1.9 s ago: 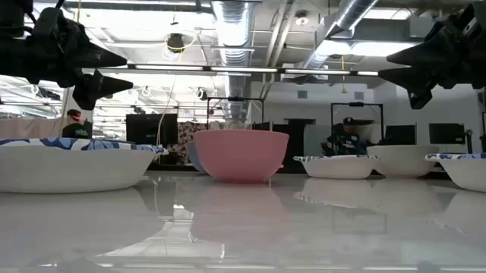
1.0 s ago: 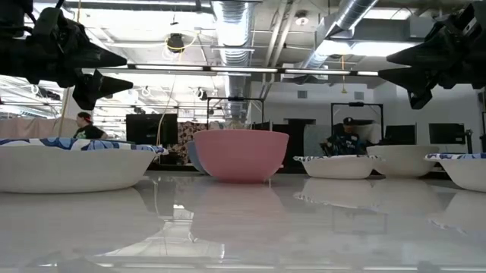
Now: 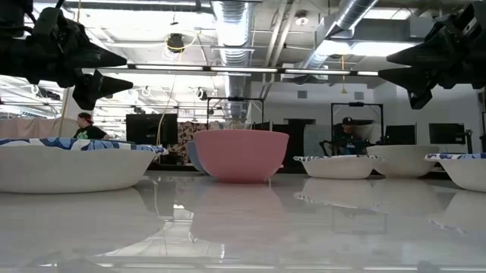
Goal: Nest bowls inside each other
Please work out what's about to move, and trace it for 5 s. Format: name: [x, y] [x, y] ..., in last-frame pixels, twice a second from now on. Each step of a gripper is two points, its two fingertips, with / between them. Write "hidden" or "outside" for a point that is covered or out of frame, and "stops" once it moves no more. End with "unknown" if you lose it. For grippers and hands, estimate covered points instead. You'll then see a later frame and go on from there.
robot's left gripper: [130, 83]/[124, 63] [130, 84]/[124, 61] [130, 88]/[127, 61] [130, 89]/[130, 64] [128, 91]/[131, 67] [126, 25]/outside [124, 0]/outside outside [81, 46]/[62, 8] [84, 62]/[64, 24] [87, 69]/[71, 28]
robot's right gripper: [385, 64]/[377, 79] [385, 64]/[377, 79] [385, 64]/[377, 79] [385, 39]/[377, 59] [376, 58]/[374, 78] outside/[380, 14] outside/[373, 6] [395, 34]/[391, 50] [446, 63]/[432, 72] outside/[477, 110] outside/[476, 133]

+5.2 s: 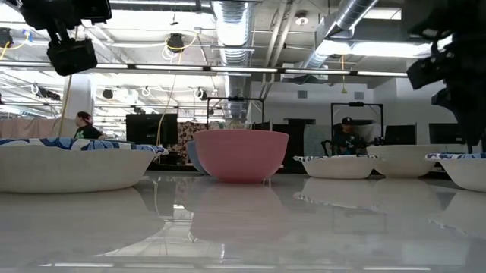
blue-patterned paper bowl: [484, 171] [484, 171] [480, 171] [412, 133] [260, 42] [201, 69] [192, 60] [183, 52] [113, 23] [60, 46] [54, 94]
robot's left gripper: [90, 62]/[77, 22] [91, 65]/[78, 29] [92, 66]/[78, 31] [94, 69]/[89, 35] [132, 52]/[136, 19] [148, 66]/[157, 42] [157, 70]/[166, 56] [160, 65]/[160, 65] [118, 62]/[118, 62] [69, 65]/[69, 65] [76, 109]/[76, 109]
robot's right gripper: outside/[472, 144] [465, 151]/[453, 152] [481, 178]/[470, 174] [393, 111]/[393, 111] [280, 52]/[280, 52] [233, 67]/[233, 67] [225, 60]/[226, 60] [219, 52]/[229, 59] [259, 9]/[271, 22] [266, 9]/[277, 21] [268, 15]/[279, 26]

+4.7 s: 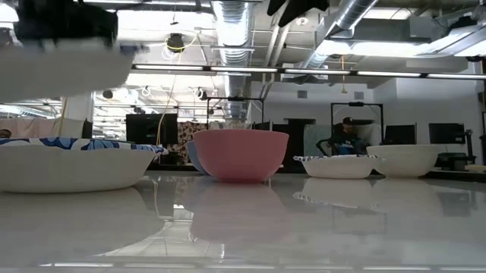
blue-patterned paper bowl: [53, 72] [55, 108] [65, 127] [67, 144] stops
blue-patterned paper bowl: [338, 166] [338, 166] [338, 166] [338, 166] [338, 166] [338, 166] [338, 166] [338, 166] [336, 161] [265, 79] [187, 68]
robot's left gripper: [64, 89]/[64, 89] [71, 114]/[71, 114] [83, 112]/[79, 96] [83, 100]/[77, 78] [114, 51]/[112, 21] [130, 19]/outside [130, 23]/outside [130, 27]/outside [133, 31]/[136, 0] [134, 33]/[141, 3] [144, 20]/outside
robot's right gripper: [268, 15]/[279, 26] [268, 13]/[279, 24] [274, 14]/[283, 25] [294, 61]/[300, 62] [324, 93]/[329, 89] [344, 140]/[344, 132] [336, 152]/[335, 145] [347, 165]/[345, 157] [342, 152]/[342, 152] [276, 52]/[276, 52] [243, 35]/[243, 35]

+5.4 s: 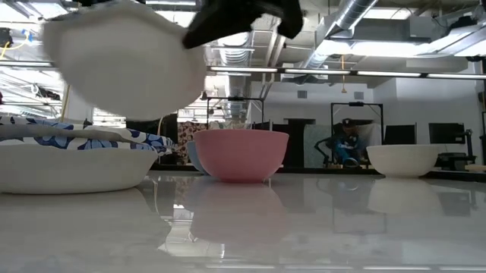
blue-patterned paper bowl: [67, 144] [67, 144] [67, 144] [68, 145] [70, 146] [73, 147] stops
blue-patterned paper bowl: [124, 59] [85, 72] [90, 105] [88, 114] [85, 123] [82, 129] [78, 134] stops
robot's left gripper: [135, 33]/[143, 3] [134, 38]/[142, 10] [134, 38]/[142, 10] [133, 37]/[140, 8] [132, 38]/[139, 9] [130, 40]/[137, 11] [130, 39]/[137, 11] [115, 77]/[125, 62] [111, 102]/[117, 102] [109, 134]/[115, 136] [111, 149]/[111, 149]
robot's right gripper: [182, 46]/[182, 46] [160, 59]/[160, 58] [164, 64]/[156, 59] [172, 56]/[157, 54] [178, 65]/[174, 66] [179, 84]/[179, 84] [170, 104]/[169, 104] [226, 33]/[226, 33] outside outside/[313, 1] [319, 2]/[317, 5]

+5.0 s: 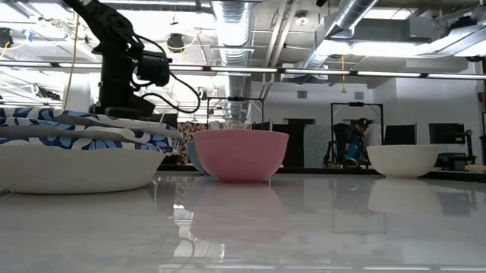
green plastic bowl: hidden [131, 123] [116, 104] [100, 85] [88, 77] [80, 84] [79, 91] [88, 100] [96, 99] [113, 90] [138, 90]
robot's left gripper: [111, 149]/[111, 149] [136, 116]/[136, 116] [123, 18]/[123, 18] [35, 39]/[35, 39] [13, 68]/[13, 68] outside outside [22, 98]/[22, 98] [25, 98]/[25, 98] [52, 90]/[52, 90] [92, 90]/[92, 90]
robot's right gripper: [319, 2]/[317, 5] outside/[336, 1] outside outside outside outside outside outside outside [253, 8]/[258, 16] [186, 47]/[200, 60]

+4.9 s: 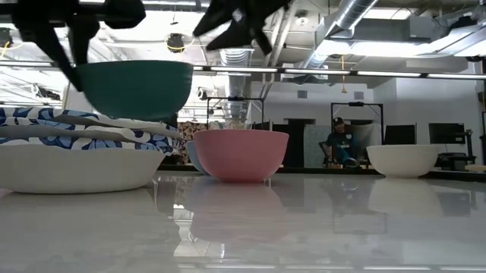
green plastic bowl: [134, 90] [153, 87] [165, 87] [175, 80] [171, 73] [155, 55] [125, 46] [102, 56] [99, 77] [97, 106] [94, 123]
robot's left gripper: [85, 91]/[85, 91] [110, 90]/[110, 90] [131, 85]/[129, 86] [142, 63]/[120, 66] [139, 21]/[122, 12] outside outside outside [117, 1]/outside stops
robot's right gripper: [192, 36]/[205, 50] [182, 64]/[197, 75] [198, 83]/[202, 85] [203, 91]/[203, 91] [202, 90]/[202, 90] [189, 75]/[189, 76] [152, 69]/[153, 69] [136, 81]/[137, 82] [134, 104]/[135, 105] [138, 109]/[140, 110] [131, 100]/[139, 108]

